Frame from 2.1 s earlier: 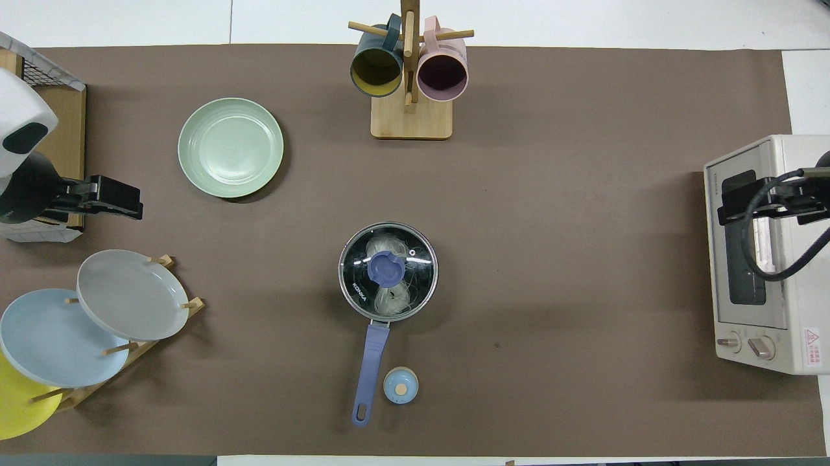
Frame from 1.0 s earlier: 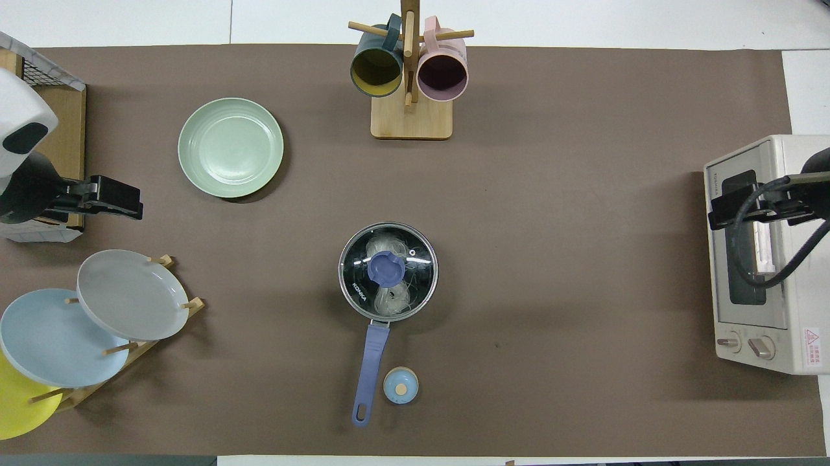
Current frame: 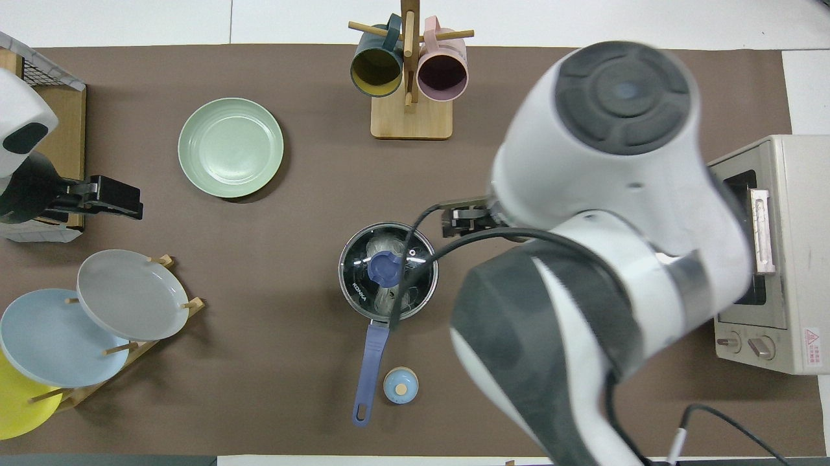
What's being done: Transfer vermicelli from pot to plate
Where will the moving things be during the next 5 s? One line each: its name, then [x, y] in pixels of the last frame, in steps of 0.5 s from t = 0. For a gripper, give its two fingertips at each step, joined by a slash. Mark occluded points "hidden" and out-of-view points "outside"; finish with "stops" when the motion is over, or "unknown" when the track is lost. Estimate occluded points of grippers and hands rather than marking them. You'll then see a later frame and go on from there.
glass lid with blue knob: [388, 271] hidden hidden hidden [388, 271] hidden hidden [454, 223] [532, 201] [605, 221] [632, 234]
robot's left gripper: [134, 209]/[63, 212] [134, 209]/[63, 212] [134, 209]/[63, 212] [134, 209]/[63, 212] [134, 209]/[63, 212] [134, 209]/[63, 212] [134, 209]/[63, 212] [134, 209]/[63, 212] [163, 213]/[92, 214] [304, 242]/[240, 243] [404, 273]/[350, 275]
robot's right gripper: [538, 226]/[470, 232] [419, 244]/[362, 246] [406, 245]/[355, 249] [405, 261]/[356, 266] [406, 266]/[367, 271] [406, 267]/[371, 271] [412, 257]/[375, 260] [483, 216]/[446, 223] [580, 189]/[546, 200] [638, 204]/[608, 218] [654, 223]/[625, 238]

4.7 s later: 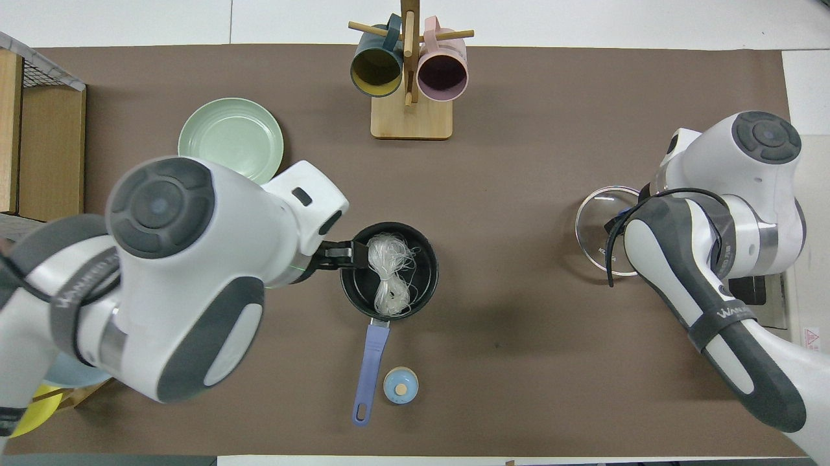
glass lid with blue knob: [621, 232] [637, 235] stops
white vermicelli bundle: [390, 273] [390, 273] [390, 273] [390, 273] [389, 272] [360, 252] [263, 203] [207, 158] [213, 143] [225, 145] [228, 146]
robot's left gripper: [346, 257]/[285, 257] [414, 273]/[362, 276] [420, 279]/[372, 282] [416, 279]/[371, 280] [397, 270]/[382, 271] [373, 256]/[360, 257] [255, 190]/[240, 192] [190, 146]/[177, 148] [216, 138]/[205, 140] [226, 142]/[214, 143] [219, 131]/[171, 136]
robot's right gripper: [643, 218]/[614, 231] [659, 222]/[631, 237] [667, 224]/[629, 244] [704, 204]/[658, 228] [786, 188]/[725, 217] [813, 195]/[745, 221] [813, 198]/[744, 222] [808, 199]/[740, 222] [806, 200]/[738, 224] [810, 210]/[740, 230] [810, 213]/[739, 233]

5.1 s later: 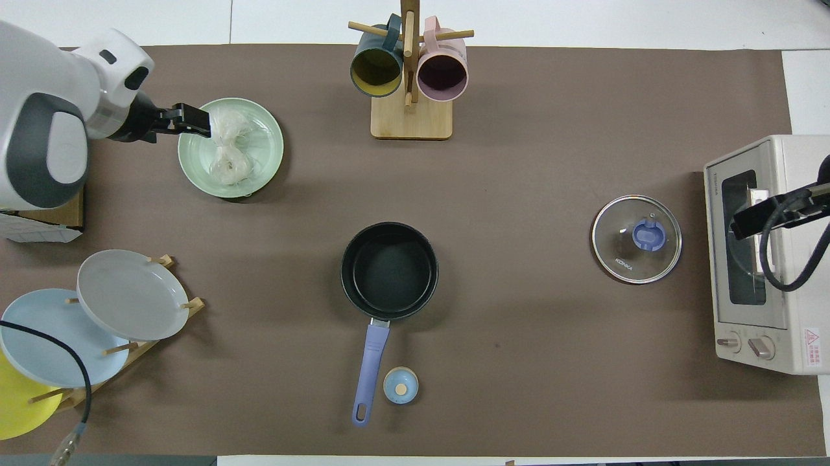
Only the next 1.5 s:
robot's left gripper: [202, 129]/[150, 134] [125, 172]/[58, 177] [111, 218]/[41, 225] [97, 217]/[21, 222]

